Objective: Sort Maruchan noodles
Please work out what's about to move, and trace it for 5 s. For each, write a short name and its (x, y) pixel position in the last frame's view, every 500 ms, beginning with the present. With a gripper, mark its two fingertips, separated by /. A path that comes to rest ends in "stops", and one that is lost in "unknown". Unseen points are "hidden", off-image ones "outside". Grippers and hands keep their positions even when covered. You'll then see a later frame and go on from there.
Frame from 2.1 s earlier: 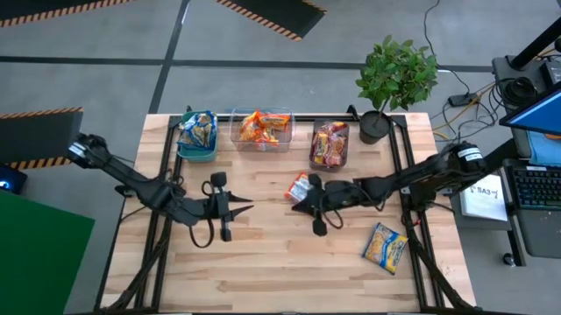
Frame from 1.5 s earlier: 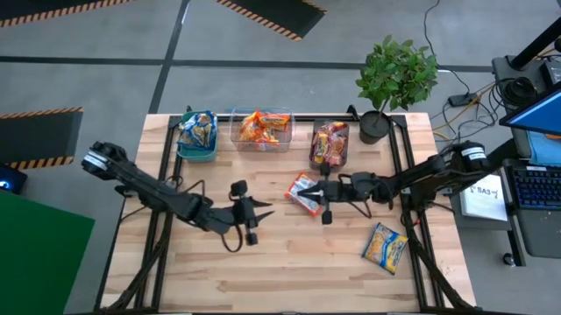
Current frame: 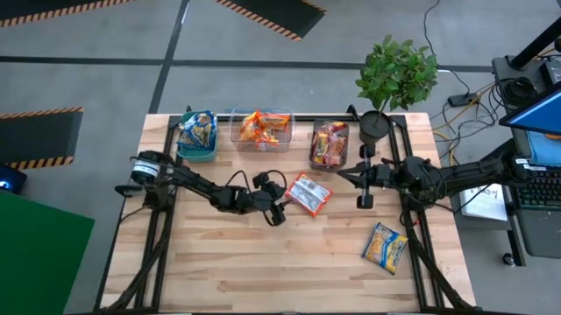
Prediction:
orange noodle packet: (309, 194) (309, 194) (309, 193) (308, 191) (306, 190) (305, 190) (304, 189) (304, 189) (302, 188) (299, 187) (296, 187)
robot's right gripper: (337, 172)/(337, 172) (337, 172)/(337, 172) (337, 172)/(337, 172) (335, 165)/(335, 165) (329, 174)/(329, 174) (317, 192)/(317, 192) (313, 196)/(313, 196) (311, 201)/(309, 192) (314, 205)/(312, 192) (305, 198)/(303, 186) (301, 194)/(300, 190)

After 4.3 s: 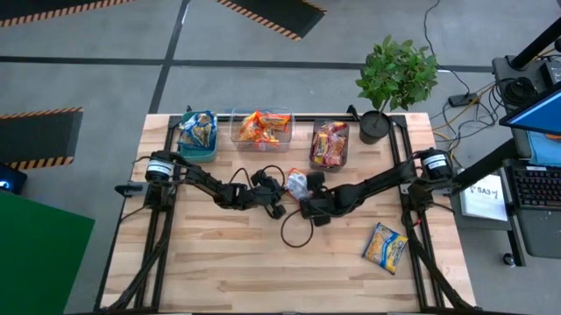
orange noodle packet: (300, 187) (297, 186) (295, 187) (285, 196) (284, 198) (283, 199) stops
robot's left gripper: (284, 191)/(284, 191) (286, 192)/(286, 192) (283, 194)/(283, 194) (272, 192)/(274, 196) (270, 194)/(271, 209) (279, 196)/(281, 210) (280, 200)/(281, 206) (280, 205)/(280, 205) stops
robot's right gripper: (308, 201)/(306, 189) (301, 196)/(300, 187) (300, 195)/(300, 195) (291, 203)/(291, 203) (287, 204)/(287, 204) (284, 202)/(284, 202) (281, 202)/(281, 201) (281, 203)/(283, 193) (291, 216)/(288, 202) (285, 212)/(283, 199) (283, 206)/(283, 205)

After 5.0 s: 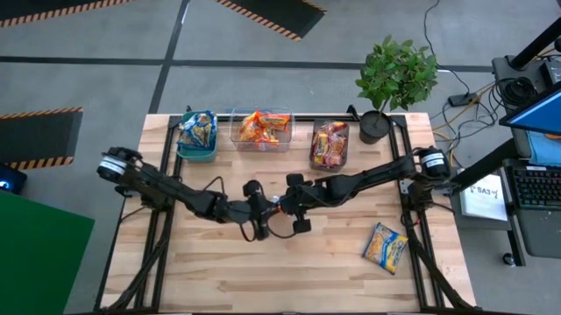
orange noodle packet: (280, 203) (272, 184) (272, 138) (272, 128) (271, 129) (269, 129) (272, 129) stops
blue noodle packet: (385, 249) (385, 249) (385, 249) (385, 249) (385, 249) (385, 249) (385, 249) (385, 249) (385, 249) (381, 251) (375, 254)
robot's left gripper: (281, 207)/(281, 210) (254, 177)/(257, 188) (243, 168)/(247, 177) (243, 168)/(248, 178) (244, 168)/(248, 178) (244, 168)/(248, 178) (244, 168)/(248, 178) (244, 170)/(248, 179) stops
robot's right gripper: (283, 206)/(283, 205) (275, 193)/(275, 193) (274, 136)/(274, 136) (281, 128)/(281, 127) (282, 128)/(286, 123) (279, 125)/(284, 120) (282, 127)/(287, 122) (283, 139)/(287, 133) (319, 200)/(321, 198) (375, 245)/(375, 245) (392, 245)/(392, 245)

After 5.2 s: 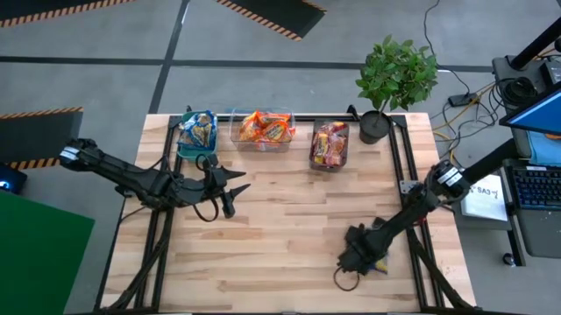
blue noodle packet: (373, 255) (337, 249) (302, 243) (290, 241) (290, 241) (290, 241) (291, 241) (292, 241) (293, 242) (291, 239) (285, 218)
robot's left gripper: (246, 174)/(250, 183) (246, 174)/(250, 183) (254, 197)/(254, 207) (255, 197)/(255, 207) (267, 208)/(267, 218) (277, 216)/(279, 227) (284, 221)/(287, 237) (285, 226)/(288, 241) (285, 229)/(288, 240) (287, 233)/(287, 234) (287, 216)/(287, 216)
robot's right gripper: (375, 250)/(375, 250) (304, 242)/(304, 242) (310, 260)/(310, 260) (309, 245)/(309, 245) (312, 209)/(312, 209) (323, 192)/(323, 192) (330, 191)/(330, 191) stops

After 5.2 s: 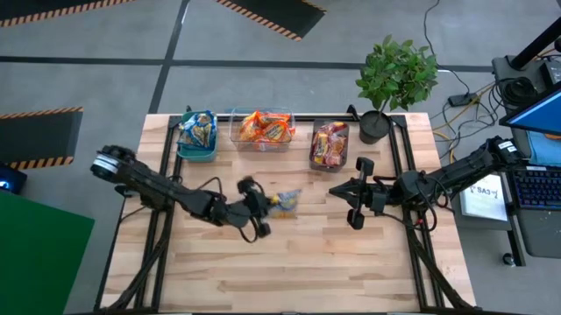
blue noodle packet: (282, 204) (226, 151) (216, 145) (207, 139) (201, 136) stops
robot's left gripper: (280, 202)/(280, 202) (231, 145)/(231, 145) (204, 132)/(204, 132) (194, 123)/(195, 124) (199, 134)/(200, 135) (200, 133)/(203, 138) (198, 129)/(203, 136) (205, 136)/(211, 142) (227, 160)/(231, 169) (224, 175)/(224, 178) (214, 176)/(214, 176)
robot's right gripper: (330, 191)/(330, 191) (330, 191)/(330, 191) (329, 187)/(329, 187) (329, 187)/(329, 187) (329, 187)/(329, 187) (329, 187)/(329, 187) (329, 187)/(329, 187) (329, 187)/(329, 187) (341, 174)/(341, 174) (349, 164)/(349, 164) (357, 164)/(357, 164)

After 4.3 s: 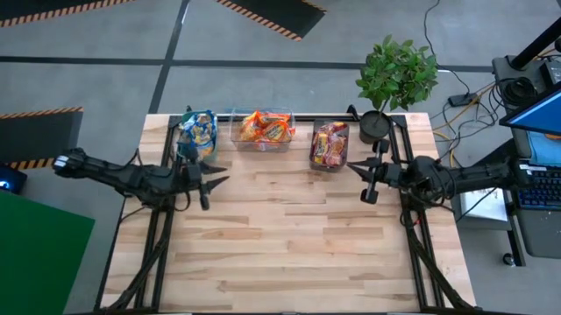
robot's left gripper: (228, 169)/(229, 175) (216, 176)/(216, 176) (215, 179)/(215, 179) (221, 192)/(221, 192) stops

